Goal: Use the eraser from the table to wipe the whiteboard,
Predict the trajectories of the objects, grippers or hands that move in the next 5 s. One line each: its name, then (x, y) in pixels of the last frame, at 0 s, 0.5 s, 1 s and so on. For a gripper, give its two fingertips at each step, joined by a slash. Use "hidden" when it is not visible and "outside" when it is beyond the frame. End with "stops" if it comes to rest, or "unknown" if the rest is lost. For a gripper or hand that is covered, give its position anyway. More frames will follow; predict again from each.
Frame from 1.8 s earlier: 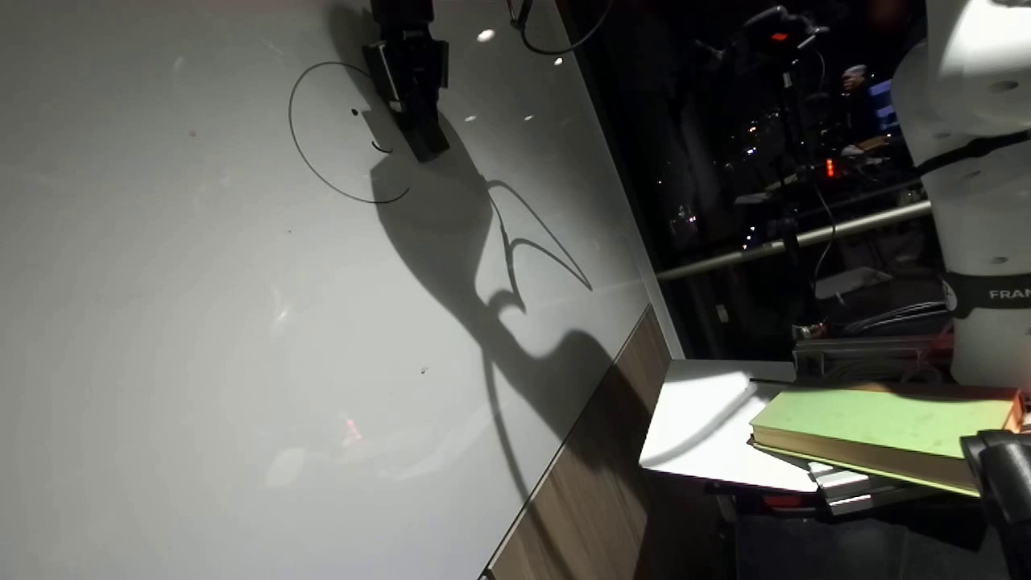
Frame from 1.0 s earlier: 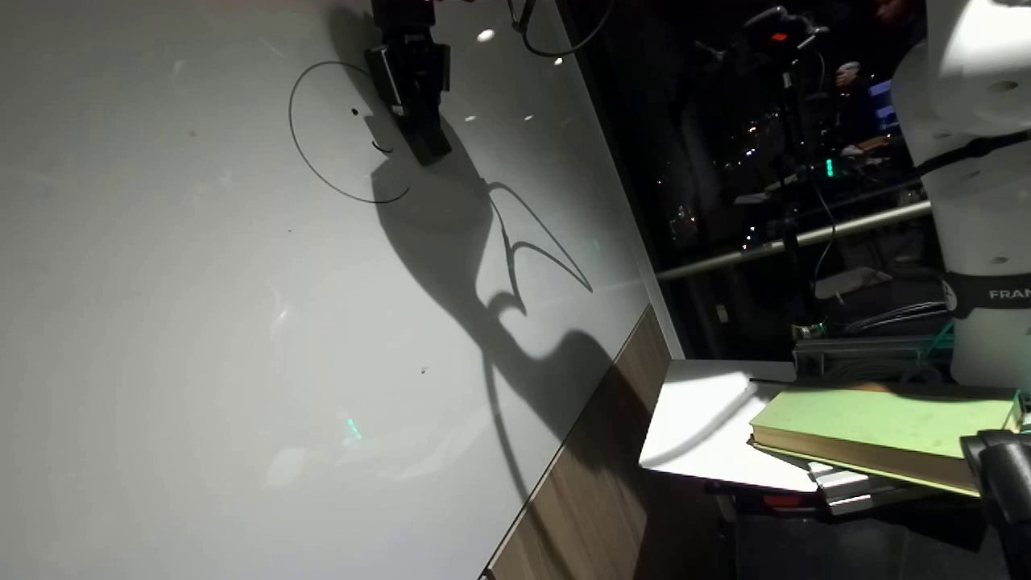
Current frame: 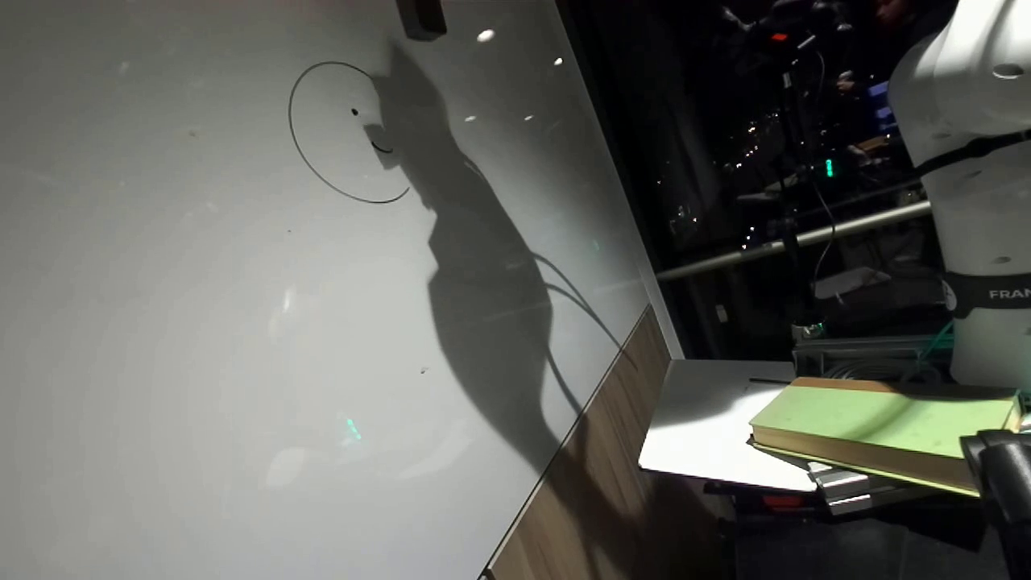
black whiteboard eraser: (409, 3) (417, 76) (393, 83) (360, 75) (345, 47) (334, 22) (326, 12) (300, 14) (290, 47) (298, 95) (326, 149)
gripper: outside (449, 96)/(425, 101) (406, 102)/(379, 105) (386, 91)/(358, 93) (375, 74)/(346, 74) (359, 36)/(328, 34) (356, 25)/(326, 23) (322, 23)/(285, 18) (312, 68)/(275, 66) (323, 105)/(287, 106) (351, 171)/(319, 179)

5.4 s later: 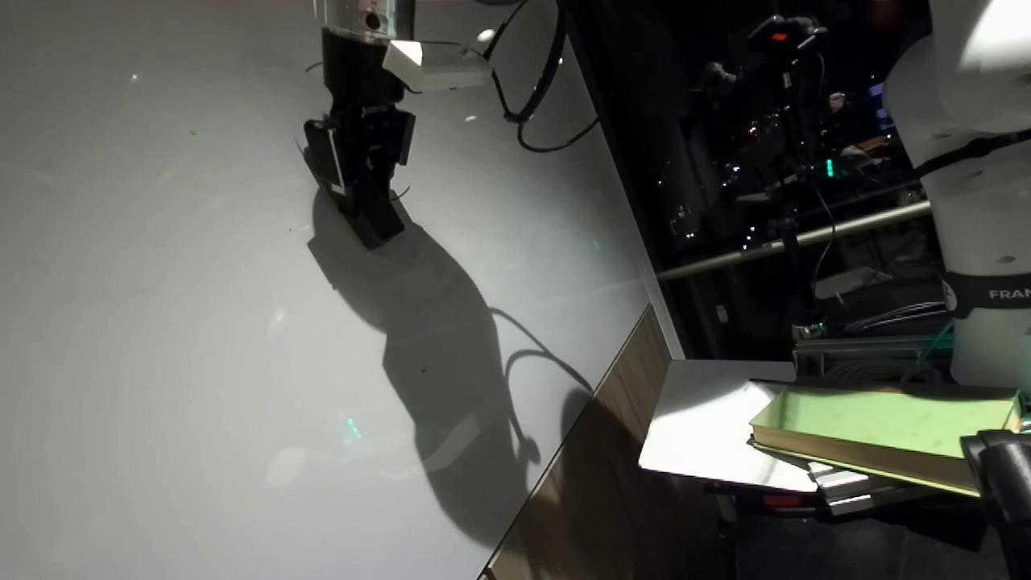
black whiteboard eraser: (353, 193) (413, 221) (447, 231) (439, 205) (411, 160) (395, 136) (340, 107) (304, 99) (299, 110) (293, 122) (307, 113)
gripper: (380, 198)/(352, 211) (435, 225)/(415, 241) (474, 235)/(458, 252) (468, 222)/(451, 239) (434, 164)/(413, 179) (422, 141)/(399, 156) (393, 124)/(365, 137) (278, 91)/(232, 96) (255, 118)/(205, 126) (307, 135)/(268, 147) (355, 134)/(324, 147)

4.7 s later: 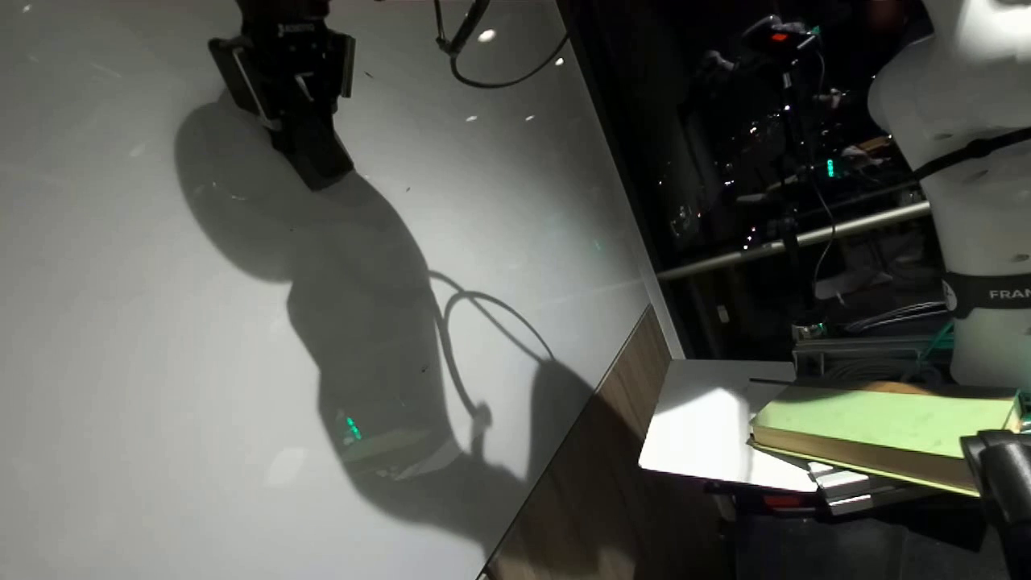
black whiteboard eraser: (292, 126) (315, 107) (322, 62) (312, 4) (324, 9) (364, 49) (437, 131) (517, 184) (616, 204) (672, 278) (684, 338)
gripper: (326, 135)/(290, 148) (361, 131)/(331, 145) (346, 51)/(313, 60) outside/(299, 2) outside (399, 61)/(370, 72) (479, 150)/(459, 165) (514, 188)/(495, 197) (641, 213)/(638, 223) (678, 271)/(679, 286) (688, 333)/(691, 351)

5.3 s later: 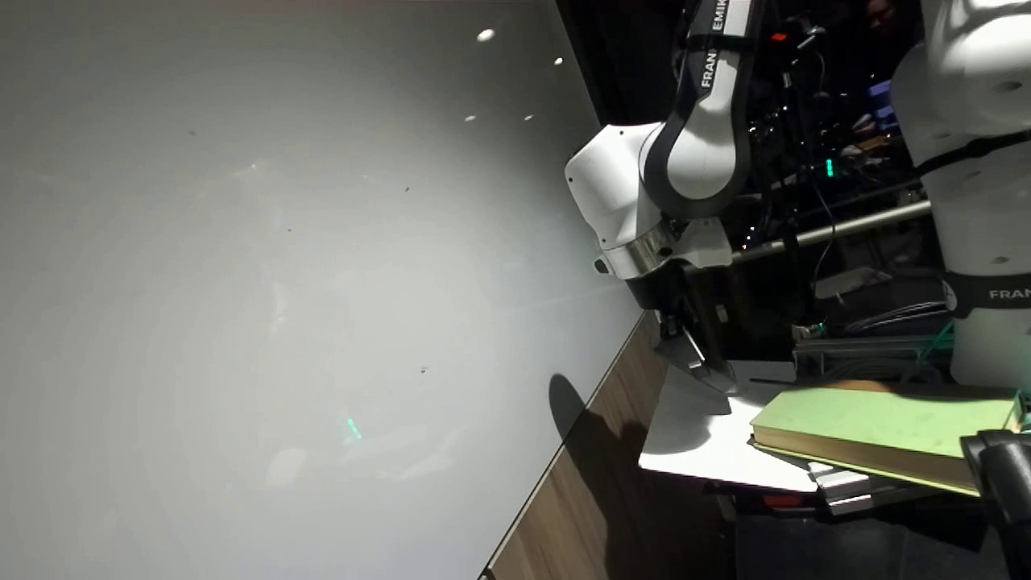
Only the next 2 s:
black whiteboard eraser: (696, 366) (707, 385) (712, 396) stops
gripper: (698, 354)/(702, 373) (712, 375)/(716, 396) (706, 368)/(710, 398) (666, 346)/(662, 376) (626, 293)/(614, 317)

